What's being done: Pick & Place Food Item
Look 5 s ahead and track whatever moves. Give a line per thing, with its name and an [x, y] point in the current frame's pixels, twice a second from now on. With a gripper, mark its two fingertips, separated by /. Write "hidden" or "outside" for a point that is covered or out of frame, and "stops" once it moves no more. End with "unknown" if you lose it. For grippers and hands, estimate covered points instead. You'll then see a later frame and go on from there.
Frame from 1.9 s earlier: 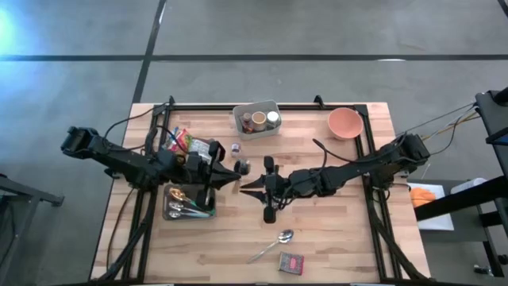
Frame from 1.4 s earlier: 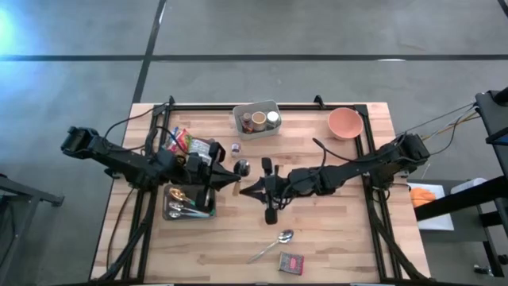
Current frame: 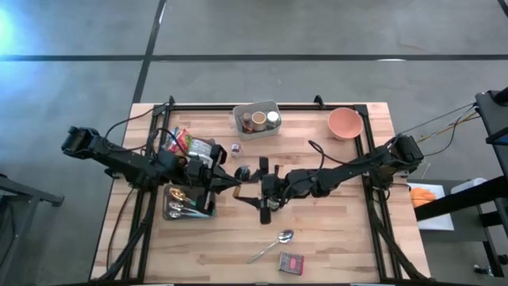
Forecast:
wooden-handled spoon: [240, 182] [241, 181] [243, 183] [245, 187] [244, 188] [242, 191] [243, 192] [246, 190] [250, 187] [252, 184] [252, 182]
robot's left gripper: [241, 183]/[241, 183] [242, 184]/[242, 184] [249, 189]/[249, 189] [247, 190]/[247, 190] [246, 189]/[246, 189] [245, 193]/[245, 193] [246, 194]/[246, 194] [248, 196]/[248, 196] [245, 190]/[245, 190] [240, 197]/[240, 197] [233, 194]/[233, 196]
robot's right gripper: [234, 197]/[235, 183] [234, 190]/[234, 188] [234, 190]/[234, 188] [234, 196]/[234, 188] [234, 200]/[233, 181] [234, 200]/[233, 180] [231, 199]/[231, 179] [226, 191]/[226, 187] [231, 189]/[232, 188] [237, 192]/[237, 190] [240, 192]/[240, 191]

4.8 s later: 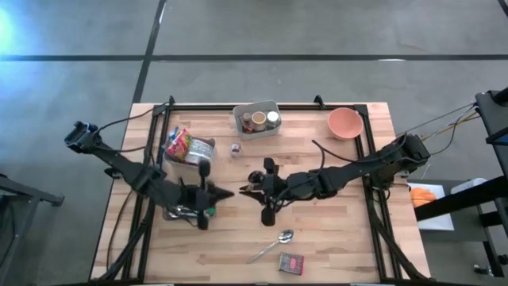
wooden-handled spoon: [253, 182] [251, 183] [250, 183] [247, 186] [246, 185] [246, 183] [245, 180] [238, 172] [223, 169] hidden hidden
robot's left gripper: [234, 195]/[234, 195] [234, 191]/[233, 200] [241, 194]/[238, 196] [245, 195]/[242, 192] [249, 197]/[247, 195] [250, 193]/[250, 193] [250, 191]/[250, 191] [243, 172]/[243, 172] [236, 176]/[236, 177] [215, 185]/[215, 186] [196, 193]/[196, 194]
robot's right gripper: [240, 192]/[240, 190] [240, 199]/[240, 198] [240, 205]/[241, 204] [238, 215]/[238, 214] [236, 214]/[236, 213] [236, 214]/[236, 213] [236, 216]/[235, 210] [236, 214]/[234, 201] [239, 199]/[239, 186] [250, 191]/[253, 177] [260, 195]/[264, 181]

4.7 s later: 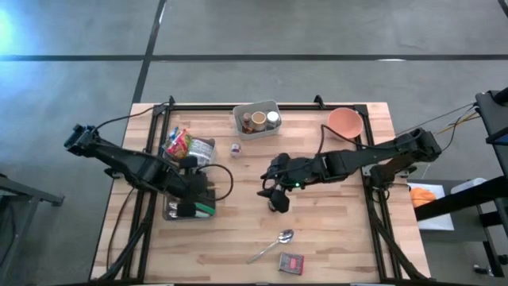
robot's left gripper: [203, 187]/[203, 189] [193, 195]/[193, 197] [195, 207]/[195, 208] [193, 209]/[193, 210] [196, 207]/[193, 212] [196, 207]/[193, 213] [197, 208]/[195, 215] [224, 199]/[224, 206] [226, 173]/[228, 180] [225, 167]/[228, 173] [226, 165]/[228, 172]
robot's right gripper: [257, 193]/[260, 179] [260, 196]/[264, 182] [261, 191]/[267, 177] [262, 192]/[267, 178] [262, 192]/[267, 178] [262, 192]/[267, 178] [262, 192]/[267, 178] [272, 193]/[272, 177] [274, 192]/[270, 176] [271, 191]/[271, 175] [274, 207]/[276, 193]

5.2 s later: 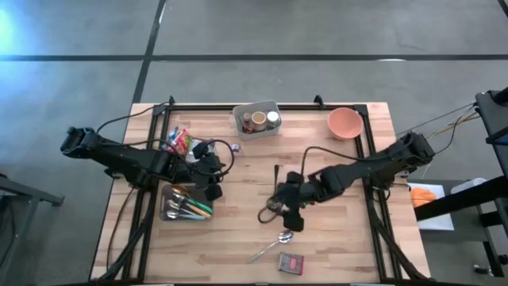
robot's right gripper: [278, 215]/[280, 199] [290, 243]/[291, 226] [286, 267]/[289, 249] [284, 274]/[287, 256] [286, 274]/[289, 256] [287, 279]/[292, 255] [284, 276]/[291, 255] [286, 272]/[291, 251] [288, 272]/[293, 252] stops

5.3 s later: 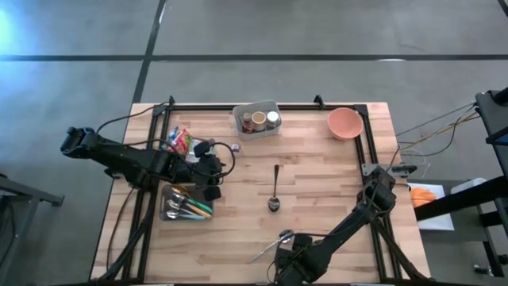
pink spice tin: hidden hidden hidden [280, 245] [266, 222] [264, 211] [262, 198] [259, 192] [256, 191] [249, 188] [242, 184]
robot's left gripper: [226, 165]/[228, 172] [226, 165]/[228, 172] [228, 175]/[230, 181] [233, 194]/[233, 200] [246, 192]/[247, 198] [251, 191]/[252, 202] [252, 187]/[254, 199] [257, 188]/[259, 200] [258, 192]/[259, 200] [256, 193]/[256, 202] [244, 181]/[242, 192]
robot's right gripper: [291, 273]/[295, 257] [291, 273]/[294, 257] [292, 273]/[295, 255] [282, 252]/[283, 235] [267, 227]/[271, 211] [264, 216]/[270, 201] [260, 201]/[267, 187] [256, 199]/[262, 184] [255, 199]/[260, 184] [252, 208]/[261, 188] [262, 215]/[277, 192]

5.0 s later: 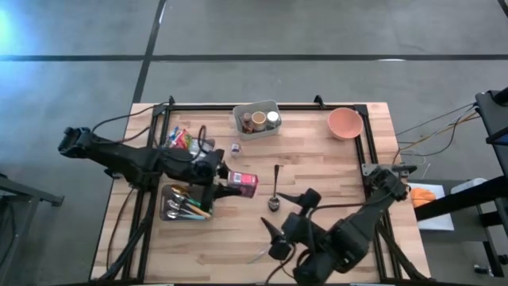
pink spice tin: [242, 184] [238, 185] [231, 186] [224, 186] [223, 185] [222, 184] [227, 177] [253, 165] [294, 148] [311, 113] [303, 92]
robot's left gripper: [244, 181]/[242, 192] [242, 181]/[238, 195] [236, 182]/[230, 196] [229, 181]/[222, 196] [228, 180]/[221, 195] [227, 180]/[220, 195] [230, 178]/[223, 194] [230, 174]/[223, 196] [229, 184]/[221, 204] [231, 174]/[231, 193] [230, 170]/[232, 188]
robot's right gripper: [262, 215]/[277, 192] [267, 208]/[285, 186] [250, 216]/[257, 184] [239, 193]/[249, 165] [231, 203]/[237, 174] [224, 196]/[229, 168] [227, 187]/[230, 171] [255, 173]/[258, 158] [296, 168]/[298, 153] [315, 120]/[321, 110] [290, 93]/[295, 84]

